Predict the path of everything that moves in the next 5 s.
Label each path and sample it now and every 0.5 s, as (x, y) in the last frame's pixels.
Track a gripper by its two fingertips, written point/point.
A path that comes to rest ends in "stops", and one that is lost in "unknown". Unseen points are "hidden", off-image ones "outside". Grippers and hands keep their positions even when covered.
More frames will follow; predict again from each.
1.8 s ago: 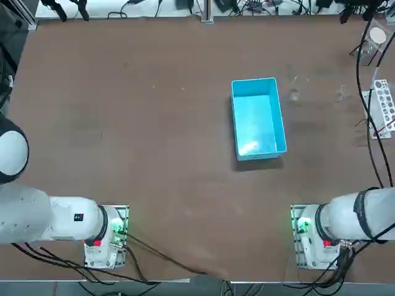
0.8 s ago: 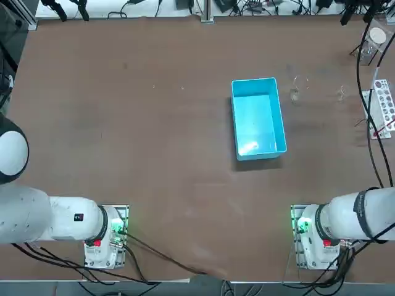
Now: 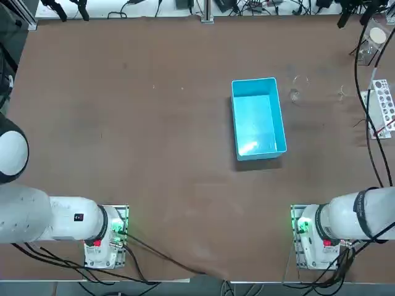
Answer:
right gripper: (340, 27)/(363, 24) (345, 42)/(368, 41) (356, 51)/(382, 53) (354, 64)/(378, 67) (354, 83)/(375, 88) (356, 102)/(374, 108) (358, 111)/(373, 118) (359, 117)/(373, 123) (360, 121)/(372, 128) (362, 123)/(370, 127) (364, 124)/(368, 126)

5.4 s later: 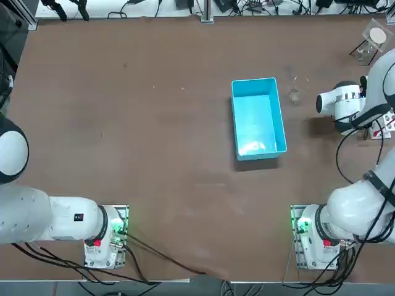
right gripper: (364, 123)/(368, 126) (365, 120)/(370, 122) (372, 109)/(377, 111) (373, 91)/(377, 93) (367, 65)/(372, 67) (336, 60)/(340, 62) (305, 54)/(309, 57) (300, 59)/(304, 62) (300, 63)/(304, 66) (298, 73)/(303, 76) (296, 75)/(306, 80)

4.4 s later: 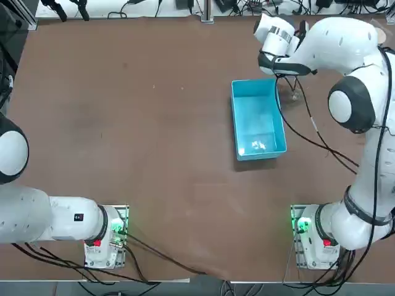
right gripper: (299, 72)/(302, 75) (297, 74)/(306, 79) (295, 77)/(309, 84) (303, 76)/(320, 83) (321, 73)/(339, 78) (353, 92)/(371, 97) (370, 110)/(385, 116) (376, 122)/(391, 127) (378, 124)/(391, 130) (380, 124)/(389, 129) (382, 125)/(386, 127)

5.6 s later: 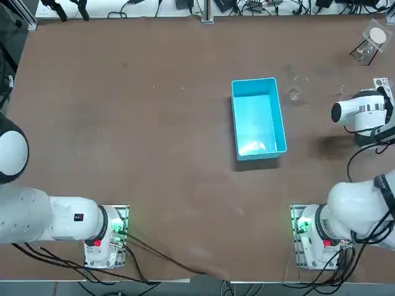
red spoon: hidden hidden hidden hidden (376, 60) (376, 60) hidden hidden hidden (350, 87) (350, 87)
right gripper: (383, 124)/(386, 126) (385, 118)/(388, 120) (387, 110)/(390, 112) (389, 102)/(392, 104) (379, 74)/(382, 76) (364, 67)/(367, 69) (349, 78)/(352, 80) (348, 81)/(352, 84) (348, 85)/(352, 88) (343, 81)/(354, 86) (338, 75)/(351, 82)

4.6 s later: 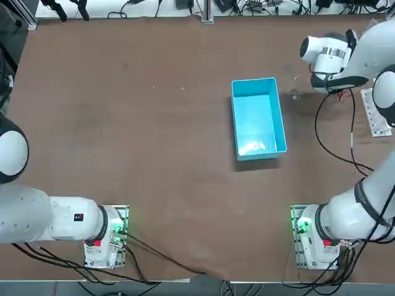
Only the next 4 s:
right gripper: (341, 79)/(354, 86) (337, 74)/(350, 80) (332, 70)/(346, 75) (326, 64)/(341, 68) (316, 54)/(334, 56) (315, 45)/(336, 45) (324, 36)/(346, 35) (330, 21)/(351, 19) (336, 25)/(359, 20)

